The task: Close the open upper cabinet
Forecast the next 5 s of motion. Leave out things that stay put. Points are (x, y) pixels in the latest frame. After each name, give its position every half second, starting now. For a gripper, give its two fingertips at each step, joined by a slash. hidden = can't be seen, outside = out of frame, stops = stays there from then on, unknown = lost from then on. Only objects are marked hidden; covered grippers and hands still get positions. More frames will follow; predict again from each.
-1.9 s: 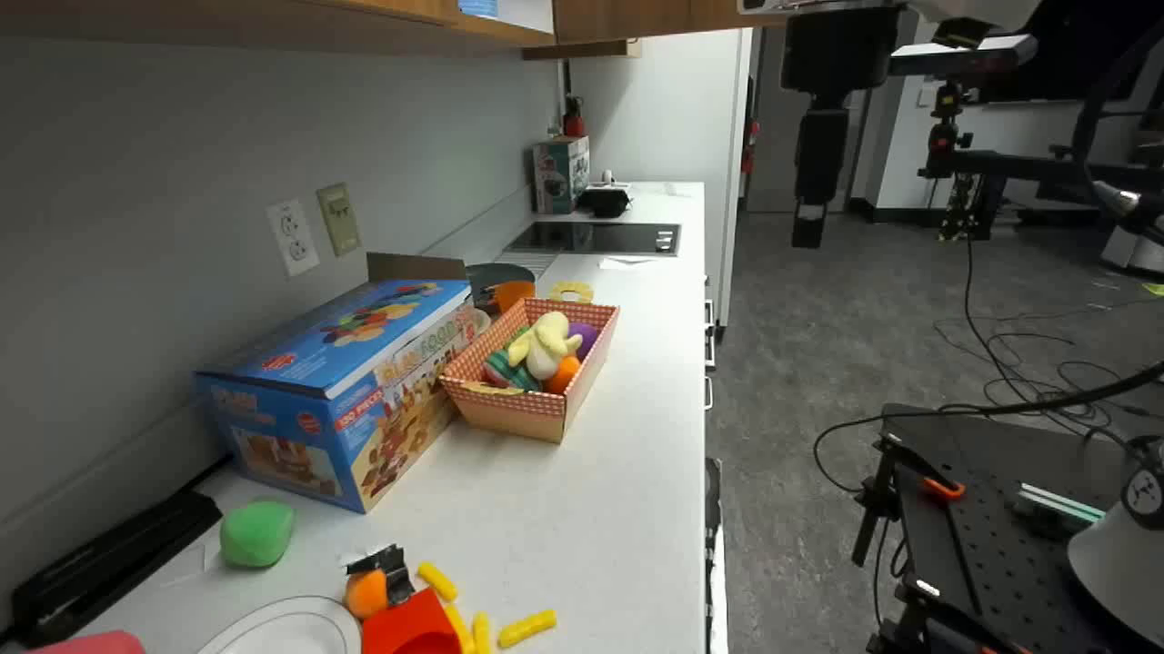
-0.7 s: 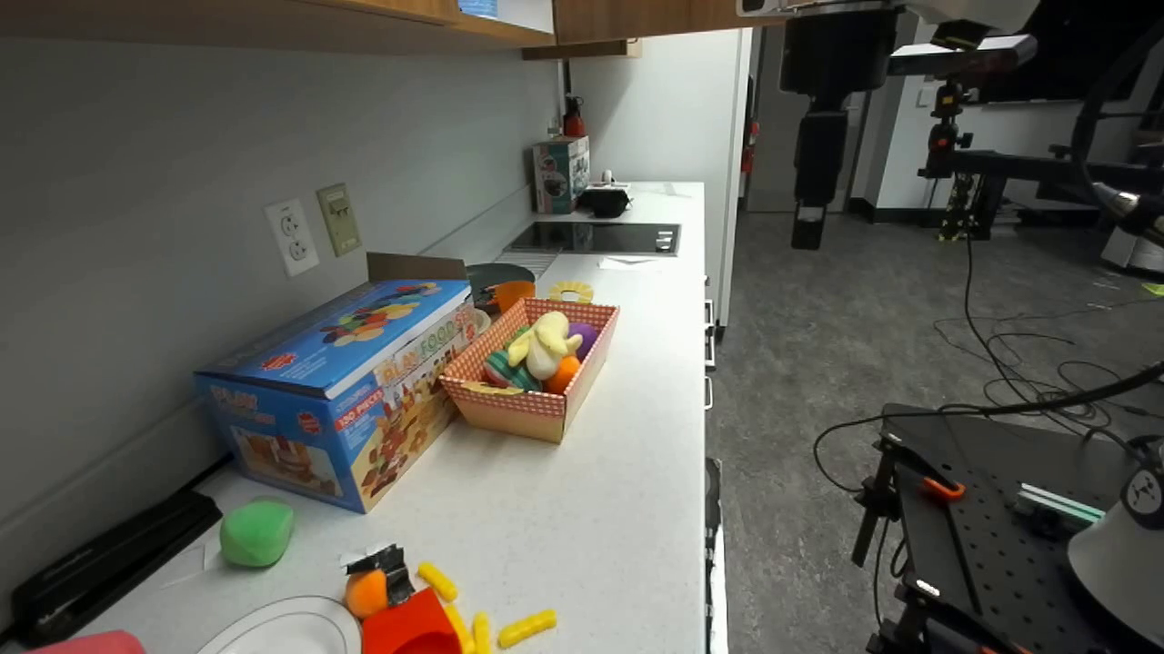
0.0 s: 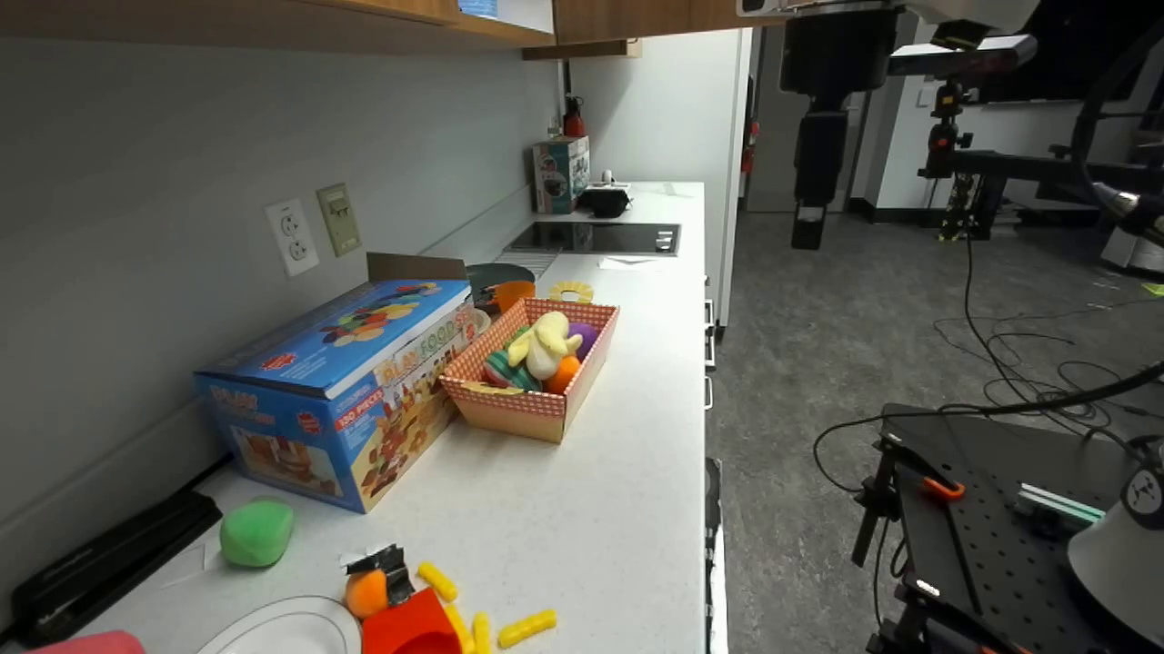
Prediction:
black robot gripper: (806, 247)/(802, 234) (802, 244)/(800, 231) (797, 189)/(797, 182) (821, 109)/(817, 110) (823, 98)/(819, 100) (832, 70)/(827, 71) (849, 16)/(840, 15) outside outside outside outside

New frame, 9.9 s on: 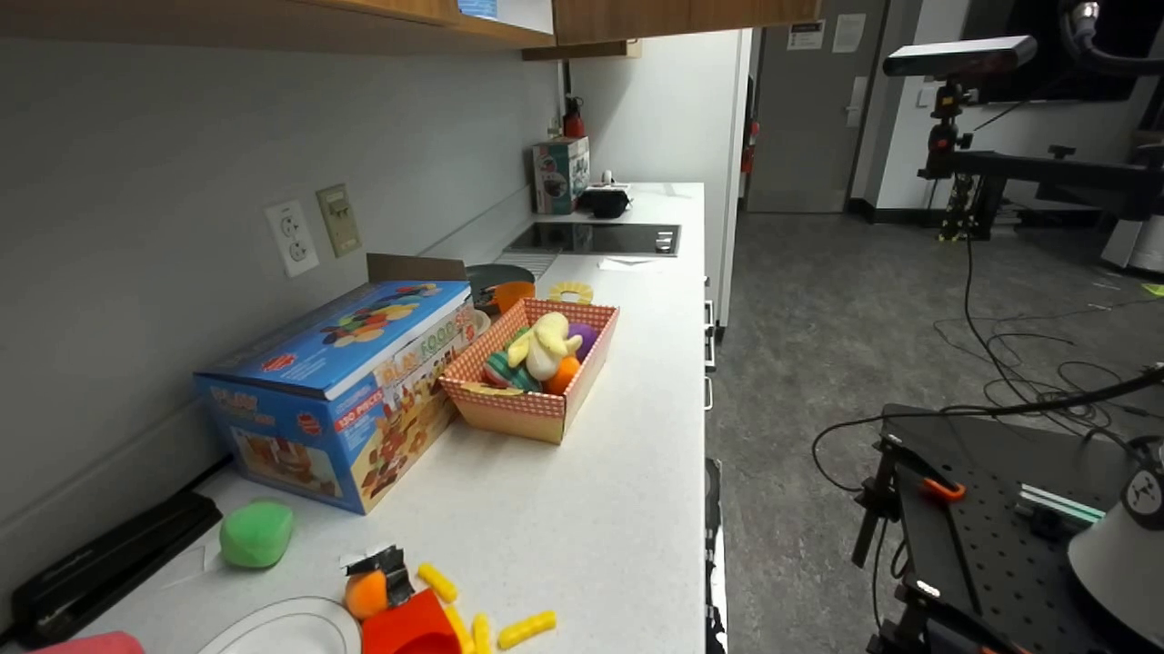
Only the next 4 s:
wooden cabinet door: (677, 16) (671, 16) (659, 16) (631, 16) (594, 17) (563, 17) (532, 18) (517, 18) (516, 18)

